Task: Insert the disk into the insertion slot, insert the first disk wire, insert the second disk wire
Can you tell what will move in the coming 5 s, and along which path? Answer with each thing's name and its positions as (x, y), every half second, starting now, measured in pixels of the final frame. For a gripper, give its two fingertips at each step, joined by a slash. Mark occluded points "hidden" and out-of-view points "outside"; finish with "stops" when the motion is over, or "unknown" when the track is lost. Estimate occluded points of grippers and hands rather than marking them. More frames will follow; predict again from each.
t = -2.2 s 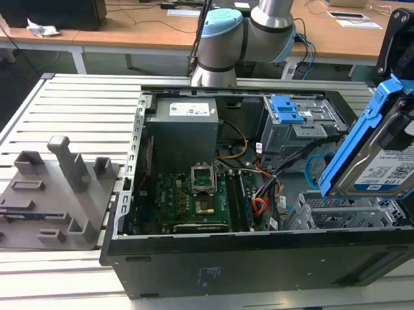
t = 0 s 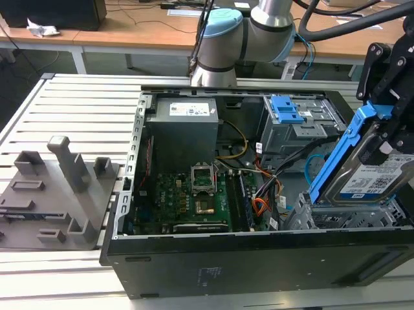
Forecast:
hard disk in blue caddy: (369, 161) (366, 164) (363, 166) (360, 169) (356, 174) (352, 179) (344, 191) (329, 213) stops
gripper: (358, 144)/(369, 161) (355, 142)/(366, 157) (351, 148)/(361, 164) (348, 154)/(357, 169) (343, 160)/(352, 176) (339, 167)/(347, 183) (337, 170)/(346, 185) (336, 167)/(347, 187) (338, 172)/(344, 183) (341, 177)/(341, 178) (341, 177)/(341, 178)

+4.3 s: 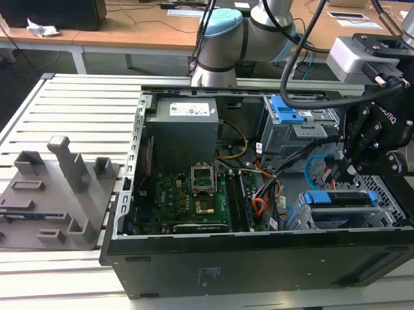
gripper: (340, 175)/(342, 180) (341, 177)/(341, 178) (342, 177)/(342, 178) (339, 182)/(339, 182) (341, 186)/(341, 186) (344, 187)/(344, 188) (344, 187)/(344, 188) (344, 187)/(344, 188) (354, 187)/(354, 187) (370, 186)/(370, 187) (372, 183)/(372, 183)

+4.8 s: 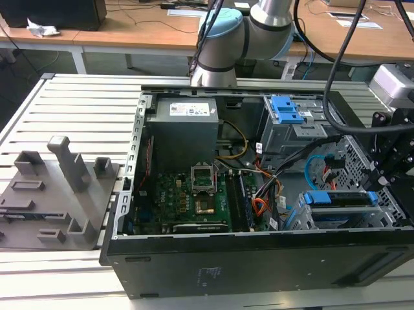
gripper: (371, 185)/(372, 185) (366, 173)/(366, 173) (359, 161)/(359, 162) (358, 161)/(359, 161) (355, 155)/(363, 167) (355, 155)/(362, 167) (344, 153)/(349, 165) (334, 160)/(339, 172) (335, 164)/(337, 168) (335, 164)/(337, 168) (342, 166)/(344, 170)

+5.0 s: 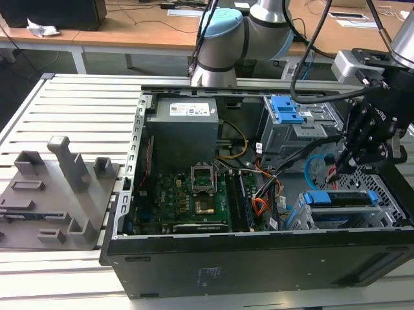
multicoloured power wire with black connector: (334, 176) (336, 179) (339, 183) stops
gripper: (342, 166)/(344, 170) (352, 182)/(354, 187) (352, 183)/(355, 190) (353, 185)/(355, 188) (353, 185)/(355, 189) (353, 185)/(355, 189) (355, 185)/(357, 189) (359, 185)/(361, 189) (359, 186)/(361, 190) (356, 187)/(358, 190) (355, 187)/(356, 191)

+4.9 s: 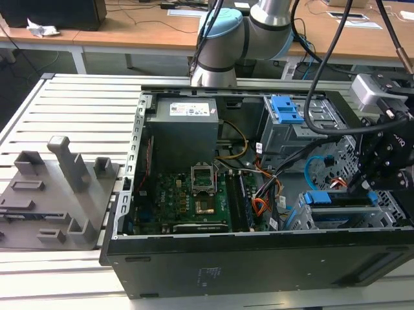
gripper: (355, 187)/(357, 191) (354, 188)/(355, 192) (353, 190)/(354, 194) (352, 189)/(355, 195) (359, 177)/(363, 184) (365, 173)/(365, 173) (359, 173)/(359, 173) (336, 174)/(337, 174) (332, 174)/(332, 174) stops

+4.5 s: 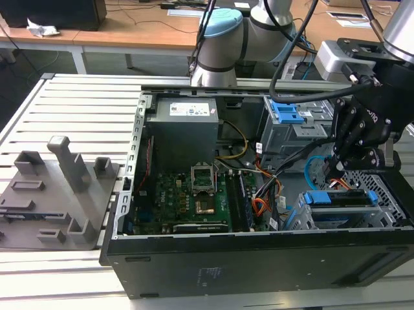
gripper: (332, 174)/(332, 174) (332, 174)/(332, 174) (329, 169)/(334, 180) (329, 168)/(334, 179) (328, 167)/(334, 178) (325, 161)/(330, 172) (323, 160)/(328, 170) (320, 158)/(325, 168) (319, 154)/(324, 164) (320, 152)/(326, 161) (325, 154)/(331, 164)

